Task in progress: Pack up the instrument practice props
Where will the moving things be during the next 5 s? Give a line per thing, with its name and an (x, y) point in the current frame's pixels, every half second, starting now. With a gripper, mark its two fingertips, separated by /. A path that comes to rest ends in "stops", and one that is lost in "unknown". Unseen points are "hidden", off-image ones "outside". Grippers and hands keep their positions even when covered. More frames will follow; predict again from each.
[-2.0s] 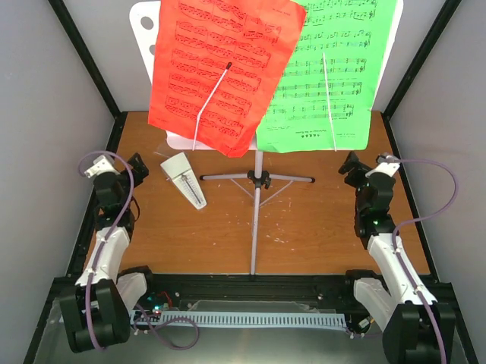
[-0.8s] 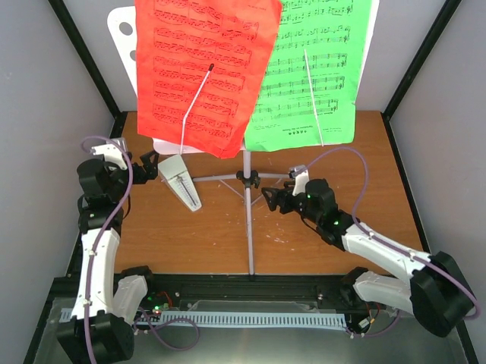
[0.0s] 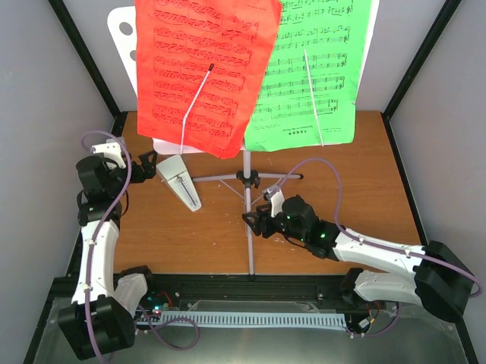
white tripod music stand: (247, 152) (248, 151) (266, 134) (286, 115) (298, 105) stops
white metronome: (179, 181) (178, 181) (178, 181) (178, 181) (178, 181) (198, 185) (218, 188) (229, 190) (228, 192) (229, 195) (238, 213)
robot's left gripper: (130, 155)/(155, 152) (127, 155)/(153, 152) (122, 156)/(149, 151) (125, 156)/(152, 152) (142, 157)/(163, 151) (157, 163)/(176, 156) (182, 179)/(202, 176) (218, 215)/(235, 214) (222, 150)/(242, 158) (216, 171)/(235, 174) (224, 206)/(242, 207)
robot's right gripper: (243, 216)/(256, 209) (244, 209)/(246, 208) (259, 187)/(262, 187) (272, 159)/(274, 159) (277, 147)/(290, 149) (273, 158)/(292, 156) (279, 163)/(299, 160) (282, 173)/(302, 171) (285, 176)/(305, 173) (287, 185)/(307, 182) (287, 188)/(307, 185)

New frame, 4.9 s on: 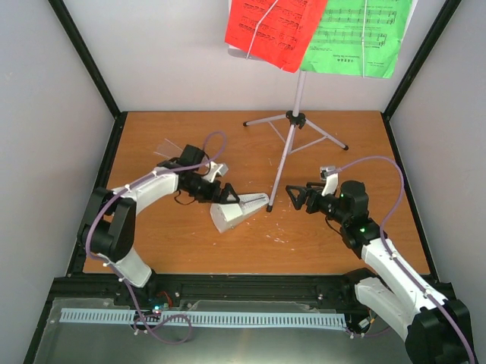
white metronome: (237, 212) (244, 220) (244, 220) (243, 220) (239, 220) (237, 220) (235, 220) (235, 218) (233, 216) (233, 209) (239, 196)
robot's left gripper: (221, 201)/(239, 202) (233, 187)/(254, 192) (243, 202)/(265, 211) (248, 206)/(268, 217) (245, 204)/(261, 214) (245, 202)/(260, 212) (244, 202)/(259, 213) (243, 199)/(259, 209) (241, 195)/(257, 206) (237, 186)/(254, 197) (241, 173)/(257, 186)
robot's right gripper: (287, 187)/(307, 184) (287, 188)/(307, 186) (290, 191)/(310, 189) (291, 193)/(312, 191) (286, 193)/(305, 196) (262, 190)/(280, 197) (250, 193)/(264, 198) (251, 191)/(257, 193) (247, 191)/(257, 194) (247, 187)/(259, 189) (254, 184)/(269, 186)

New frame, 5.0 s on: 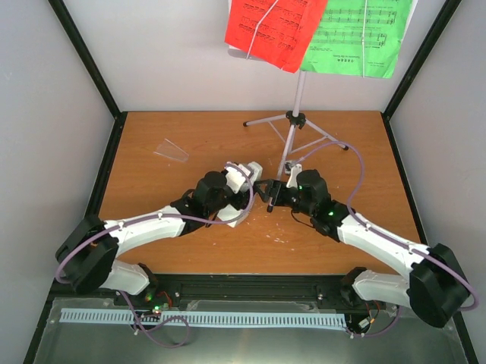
white metronome: (239, 195) (238, 181) (238, 186) (240, 193) (240, 200) (240, 203) (241, 204) (245, 206) stops
robot's left gripper: (241, 172)/(258, 185) (235, 158)/(252, 170) (236, 165)/(253, 176) (241, 176)/(257, 187) (230, 171)/(253, 184) (197, 180)/(215, 177) (204, 204)/(222, 199) (213, 203)/(231, 202) (205, 142)/(220, 144) (201, 149)/(219, 156) (207, 149)/(223, 158)
robot's right gripper: (254, 184)/(270, 186) (266, 181)/(286, 183) (269, 182)/(289, 184) (270, 182)/(291, 184) (272, 182)/(293, 184) (273, 182)/(295, 184) (272, 185)/(295, 187) (267, 188)/(291, 185) (244, 195)/(261, 175) (238, 206)/(249, 181) (239, 207)/(251, 184)

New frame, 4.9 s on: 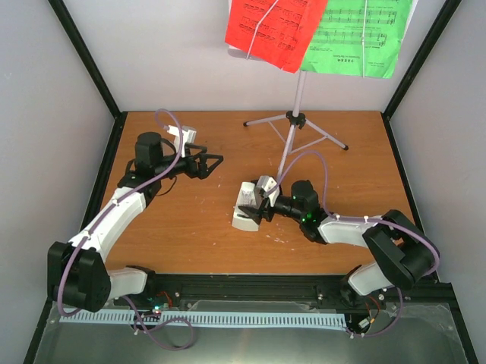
robot's left gripper: (207, 149)/(222, 158) (208, 149)/(223, 159) (209, 150)/(223, 159) (229, 167)/(237, 174) (238, 176)/(242, 181) (240, 178)/(243, 182) (240, 178)/(244, 182) (240, 178)/(244, 182) (222, 159)/(237, 174) (228, 189)/(243, 205) (231, 184)/(247, 198)
robot's right gripper: (238, 207)/(250, 183) (239, 206)/(250, 184) (241, 202)/(250, 186) (241, 202)/(249, 187) (240, 201)/(248, 186) (238, 199)/(246, 184) (237, 197)/(245, 183) (234, 196)/(243, 182) (243, 193)/(257, 169) (268, 195)/(290, 176) (270, 196)/(292, 179)

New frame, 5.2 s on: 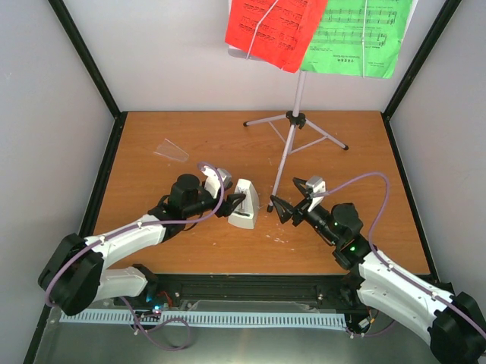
clear plastic metronome cover: (171, 151) (171, 151) (171, 151) (171, 151) (171, 151) (171, 151) (172, 151) (171, 157) (166, 172) (169, 174) (178, 176)
robot's left gripper: (233, 185)/(245, 197) (234, 185)/(244, 195) (234, 186)/(243, 195) (223, 172)/(243, 190) (168, 145)/(190, 139) (151, 153)/(163, 145) (152, 153)/(159, 150) (154, 153)/(156, 152) (156, 160)/(158, 159) (159, 167)/(164, 166) (164, 170)/(165, 170)
robot's right gripper: (272, 196)/(293, 179) (275, 197)/(297, 180) (276, 197)/(298, 182) (277, 197)/(300, 182) (275, 185)/(299, 173) (271, 189)/(295, 177) (270, 192)/(292, 181) (269, 193)/(292, 182) (270, 192)/(293, 181) (270, 191)/(294, 181) (274, 192)/(297, 181)

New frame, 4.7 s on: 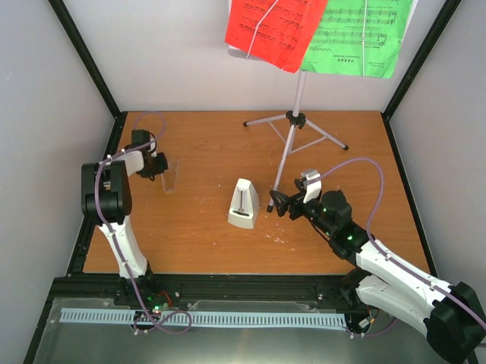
clear plastic metronome cover: (171, 175) (184, 177) (200, 187) (204, 196) (206, 200) (205, 200) (205, 199) (214, 191) (252, 191) (276, 201) (266, 207)
robot's left gripper: (162, 168)/(162, 168) (176, 170)/(177, 169) (196, 185)/(196, 184) (203, 197)/(203, 197) (205, 202)/(206, 201) (205, 202)/(205, 201) (205, 200)/(205, 200) (199, 206)/(209, 184) (210, 208)/(223, 196) (209, 208)/(222, 201) (212, 214)/(223, 209)
robot's right gripper: (271, 191)/(295, 181) (275, 196)/(296, 180) (234, 224)/(251, 192) (200, 230)/(212, 197) (194, 217)/(202, 195) (198, 208)/(206, 190) (197, 206)/(204, 189) (201, 200)/(211, 182) (240, 193)/(256, 174) (266, 204)/(282, 194) (261, 209)/(277, 201)

